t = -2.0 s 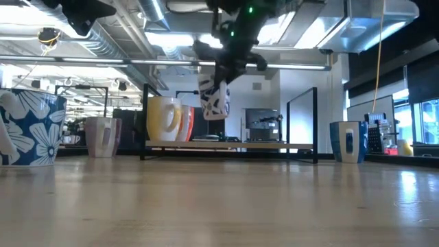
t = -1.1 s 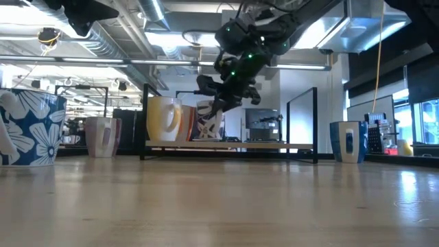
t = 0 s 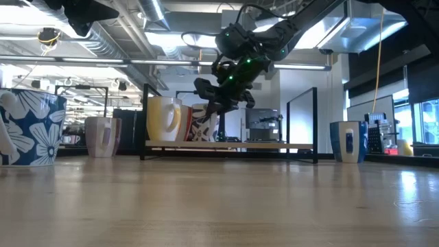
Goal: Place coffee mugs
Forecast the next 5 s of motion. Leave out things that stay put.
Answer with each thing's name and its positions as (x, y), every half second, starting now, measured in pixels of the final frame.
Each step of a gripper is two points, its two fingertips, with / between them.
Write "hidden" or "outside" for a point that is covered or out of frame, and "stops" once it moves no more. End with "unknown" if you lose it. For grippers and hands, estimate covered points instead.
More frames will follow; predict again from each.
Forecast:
red and white mug: hidden hidden hidden hidden hidden hidden hidden hidden hidden (436, 115) (379, 120)
robot's left gripper: (118, 12)/outside (118, 12)/outside (118, 13)/outside (117, 13)/outside (116, 14)/outside (119, 24)/(111, 8) (119, 23)/(111, 7) (120, 24)/(113, 9) (120, 24)/(113, 9) (121, 23)/(113, 9) (123, 26)/(117, 13)
robot's right gripper: (207, 115)/(212, 116) (203, 113)/(213, 115) (200, 90)/(211, 94) (213, 56)/(225, 61) outside/(267, 16) outside outside outside outside outside (307, 102)/(307, 102)

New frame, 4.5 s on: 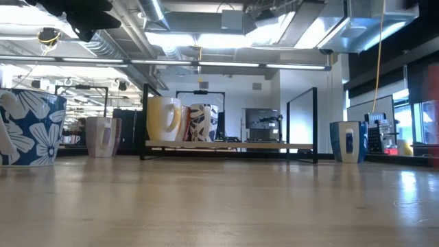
red and white mug: (436, 115) (379, 120) (321, 126) (299, 129) (299, 130) (299, 130) (299, 130) (299, 130) (284, 121) (251, 102) (222, 89)
robot's left gripper: (121, 23)/(113, 9) (123, 26)/(117, 13) (124, 27)/(119, 14) (124, 27)/(119, 14) (124, 27)/(119, 14) (124, 27)/(119, 14) (124, 27)/(119, 14) (125, 27)/(121, 14) (126, 25)/(121, 12) (120, 10)/outside (120, 10)/outside
robot's right gripper: outside (307, 102)/(307, 102) (299, 111)/(299, 111) (298, 105)/(294, 111) (317, 25)/(317, 44) (376, 62)/(383, 83) (344, 102)/(355, 120) (323, 124)/(328, 129) (319, 123)/(320, 125) (268, 83)/(271, 85) (231, 83)/(234, 84)

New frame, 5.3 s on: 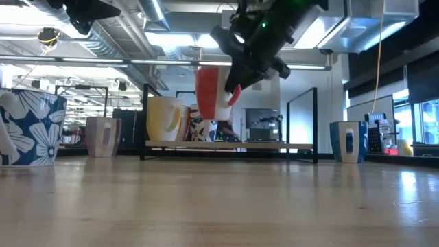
red and white mug: (216, 94) (215, 99) (208, 105) (203, 114) (200, 117) stops
robot's left gripper: (120, 10)/outside (120, 11)/outside (120, 11)/outside (120, 11)/outside (120, 11)/outside (120, 11)/outside (120, 11)/outside (119, 13)/outside (131, 39)/(127, 22) (140, 29)/(135, 12) (144, 39)/(142, 25)
robot's right gripper: (227, 90)/(229, 91) (226, 97)/(228, 98) (220, 99)/(222, 100) (209, 114)/(212, 114) (209, 116)/(211, 116) (203, 115)/(210, 117) (206, 94)/(217, 99) (221, 19)/(229, 37) (270, 15)/(274, 36) (325, 39)/(333, 48) (360, 66)/(376, 67)

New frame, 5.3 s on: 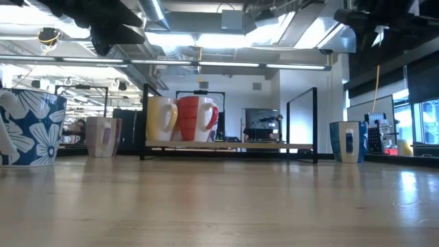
blue and white ribbed mug: (348, 142) (348, 142) (348, 142) (351, 139) (356, 133) (349, 132) (334, 133) (318, 134) (311, 134) stops
robot's right gripper: (357, 64)/(373, 65) (362, 95)/(379, 99) (357, 118)/(372, 122) (359, 132)/(369, 133) (370, 129)/(371, 130) (371, 109)/(371, 109) (341, 111)/(341, 111) (317, 124)/(317, 124) (310, 126)/(316, 127) (307, 61)/(317, 71) (373, 80)/(376, 90)

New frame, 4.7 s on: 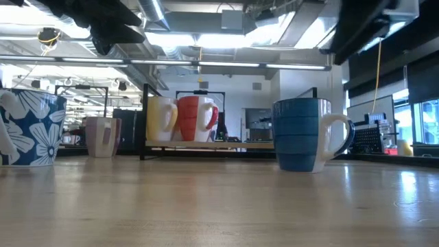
blue and white ribbed mug: (309, 134) (309, 134) (309, 134) (309, 134) (301, 130) (268, 93) (246, 78) (240, 92) (237, 109) (236, 116) (235, 119)
robot's right gripper: (332, 54)/(337, 64) (360, 100)/(365, 109) (334, 119)/(341, 124) (331, 124)/(335, 127) (330, 143)/(331, 144) (292, 94)/(294, 95) (252, 75)/(254, 75) (244, 92)/(247, 93) (241, 113)/(244, 113) (236, 122)/(238, 122) (233, 126)/(238, 126)

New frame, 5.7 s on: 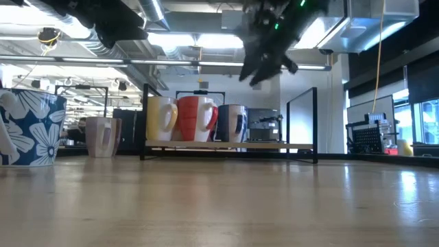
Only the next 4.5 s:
blue mug with white flowers: (29, 128) (29, 128) (29, 128) (29, 128) (29, 128) (29, 128) (29, 128) (23, 125) (38, 101) (78, 83)
robot's left gripper: (148, 35)/(145, 24) (145, 12)/outside (145, 25)/(136, 4) (101, 11)/outside (36, 63)/(24, 53) (33, 96)/(23, 94) (41, 114)/(33, 113) (36, 120)/(33, 119) (57, 103)/(56, 103) (101, 88)/(100, 87)
robot's right gripper: (240, 82)/(249, 87) (244, 45)/(248, 59) (262, 21)/(266, 36) (244, 9)/(245, 27) (186, 21)/(193, 41) (160, 39)/(172, 60) (160, 39)/(172, 60) (164, 46)/(176, 66) (193, 63)/(203, 82) (264, 57)/(267, 79)

